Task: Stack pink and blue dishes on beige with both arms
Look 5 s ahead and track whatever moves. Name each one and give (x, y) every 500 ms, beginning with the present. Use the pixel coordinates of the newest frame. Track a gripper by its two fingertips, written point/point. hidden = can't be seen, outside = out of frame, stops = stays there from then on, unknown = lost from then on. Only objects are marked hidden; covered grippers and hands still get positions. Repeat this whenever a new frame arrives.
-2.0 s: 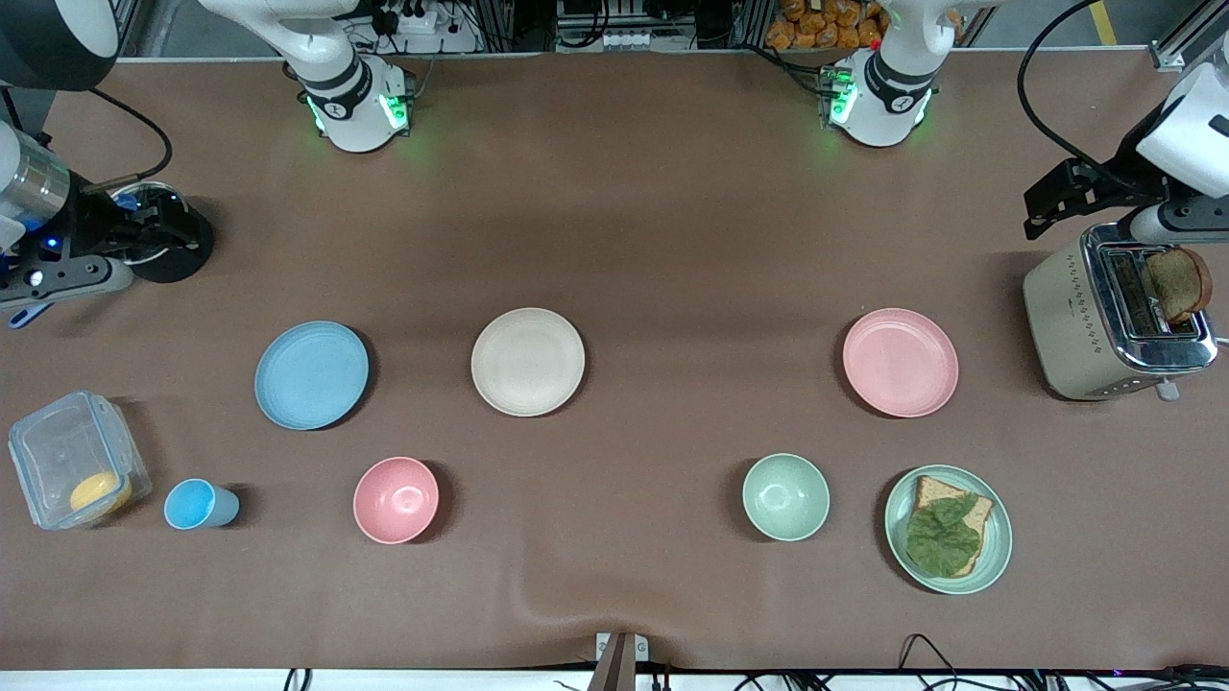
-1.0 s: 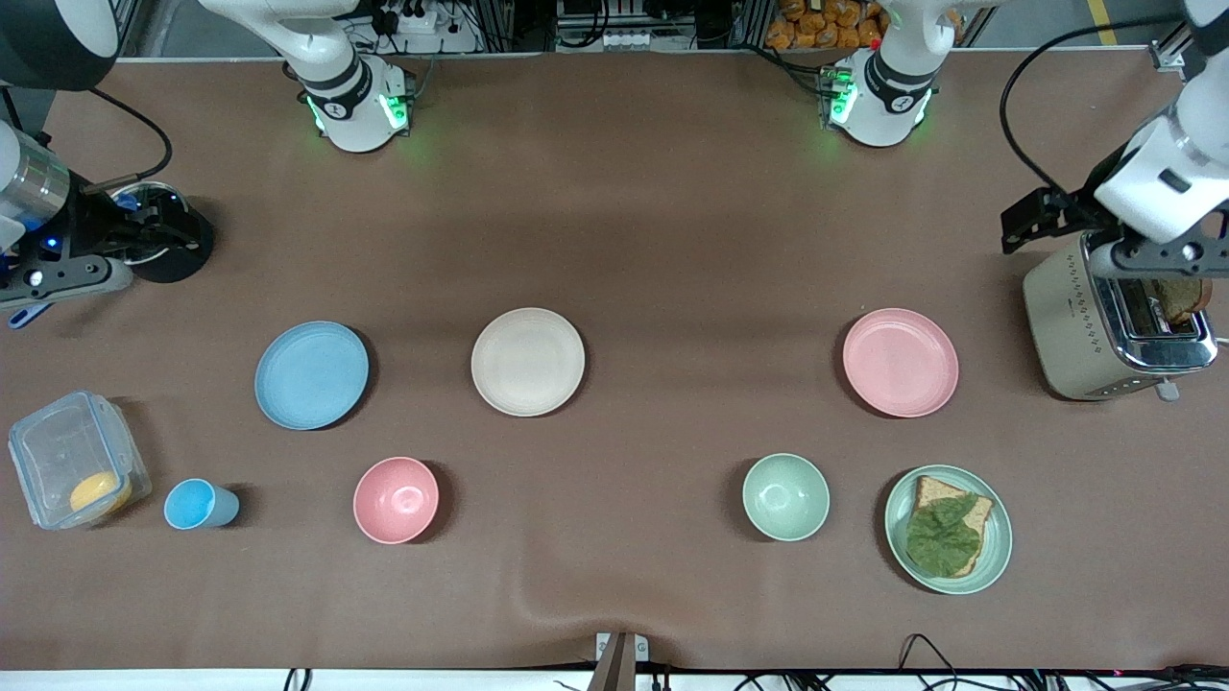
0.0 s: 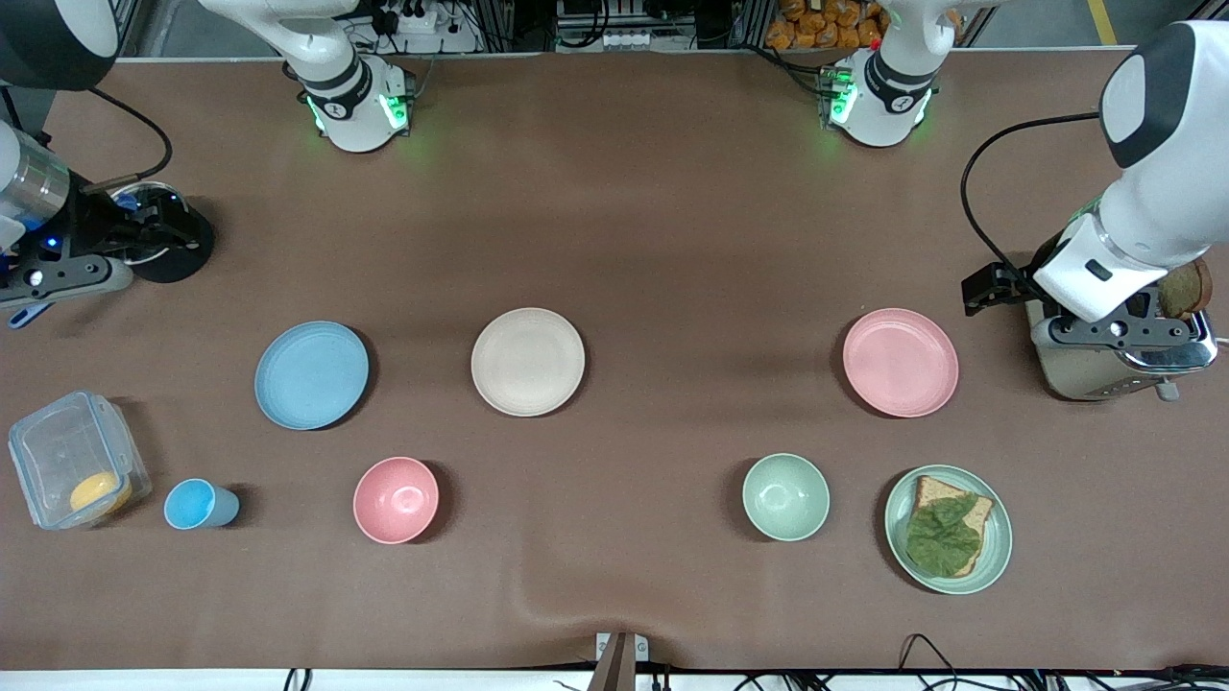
pink plate: (901, 363) (901, 363) (901, 363) (901, 363) (901, 363) (901, 363) (901, 363) (902, 365) (904, 371) (903, 383) (873, 382)
robot's left gripper: (970, 310)/(1042, 312) (970, 311)/(1042, 312) (947, 335)/(1014, 337) (939, 347)/(1003, 349) (935, 358)/(994, 359) (944, 371)/(999, 373) (937, 376)/(984, 378) (936, 377)/(968, 378) (949, 380)/(958, 380) (958, 385)/(961, 385) (941, 384)/(945, 384)
robot's right gripper: (122, 268)/(198, 253) (122, 268)/(198, 253) (120, 268)/(197, 253) (120, 268)/(197, 253) (120, 269)/(196, 254) (114, 308)/(183, 299) (162, 370)/(221, 363) (199, 380)/(249, 379) (225, 374)/(268, 377) (247, 373)/(276, 375) (261, 376)/(262, 376)

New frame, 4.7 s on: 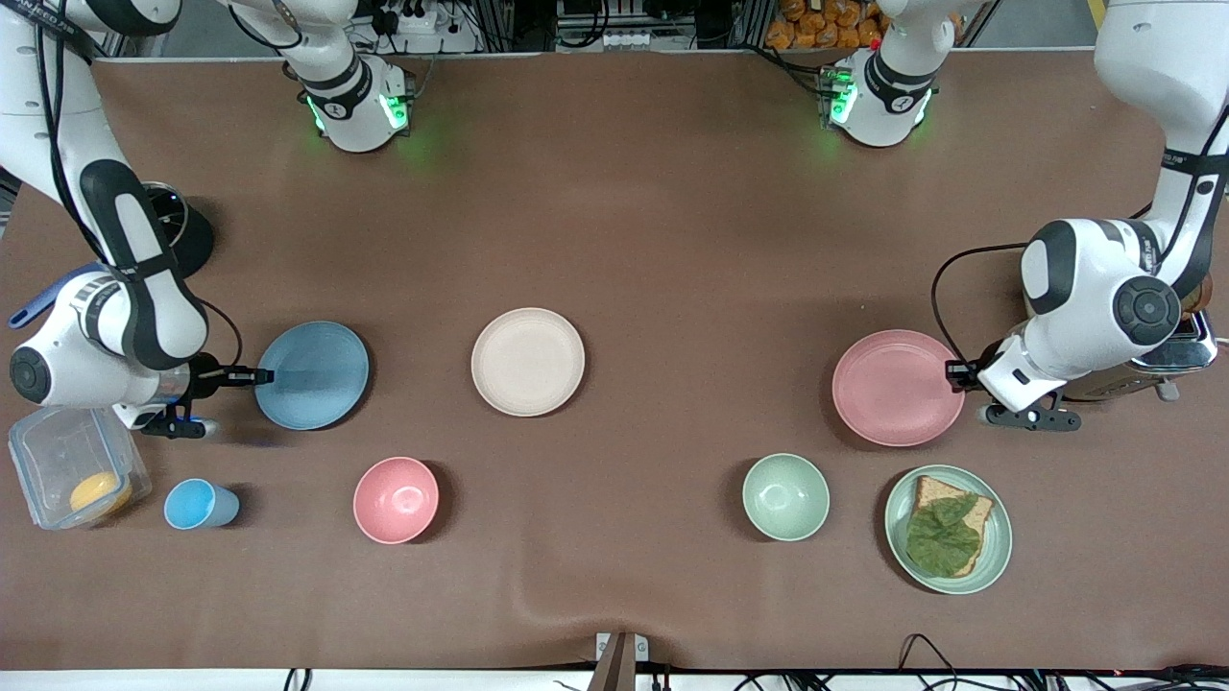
pink plate: (899, 388) (848, 377) (760, 358) (647, 338) (576, 342) (535, 350) (521, 354) stops
blue plate: (311, 374) (307, 373) (297, 371) (285, 369) (284, 370) (284, 370) (284, 370) (285, 370) (293, 368) (348, 361) (431, 353)
robot's left gripper: (956, 388)/(959, 389) (930, 379)/(934, 380) (828, 360)/(832, 361) (709, 334)/(713, 334) (624, 332)/(628, 332) (577, 337)/(580, 337) (569, 346)/(572, 346) (569, 348)/(574, 348) (551, 357)/(584, 356) (658, 364)/(721, 357) (818, 309)/(891, 309)
robot's right gripper: (258, 374)/(271, 375) (256, 376)/(257, 376) (241, 372)/(242, 372) (227, 377)/(228, 376) (226, 378)/(228, 377) (226, 378)/(228, 377) (226, 378)/(228, 377) (227, 378)/(228, 377) (230, 377)/(231, 377) (263, 373)/(265, 372) (357, 360)/(359, 359)

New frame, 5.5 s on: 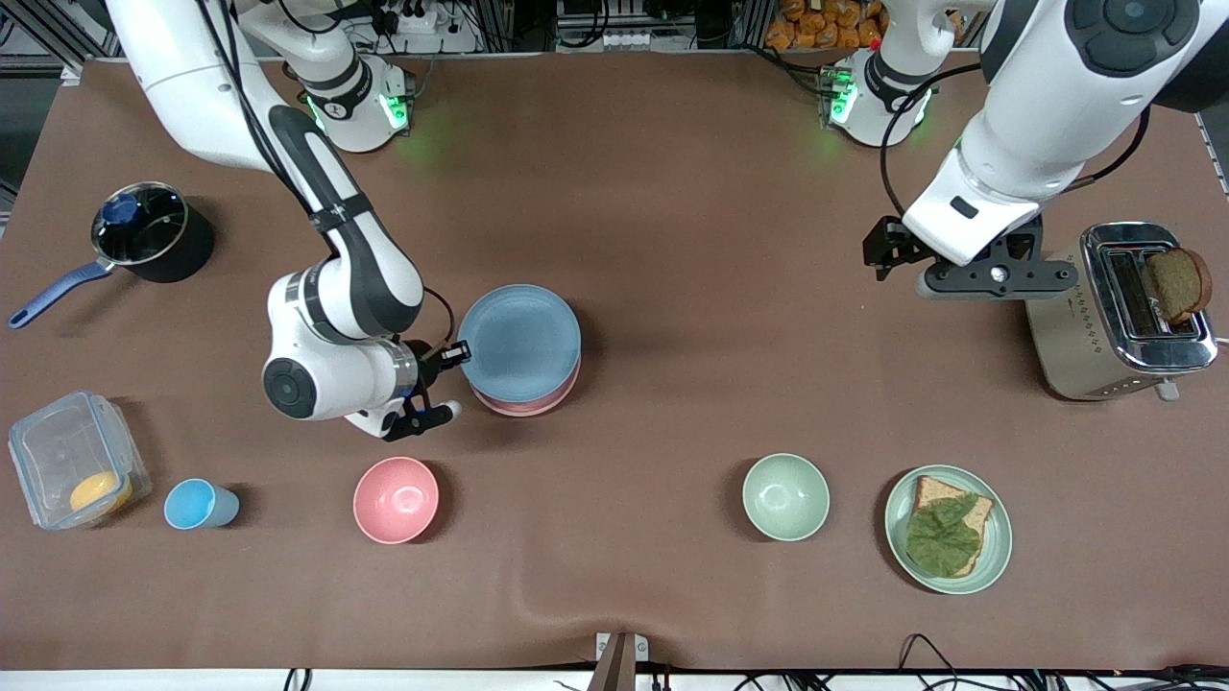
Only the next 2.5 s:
robot's left gripper: (881, 275)/(960, 274) (885, 281)/(964, 282) (920, 287)/(1001, 287) (946, 269)/(1031, 271) (1021, 250)/(1111, 248) (1045, 252)/(1134, 249)
robot's right gripper: (462, 356)/(464, 355) (470, 357)/(472, 356) (457, 365)/(479, 356) (368, 364)/(426, 350) (213, 322)/(287, 316) (96, 256)/(176, 255)

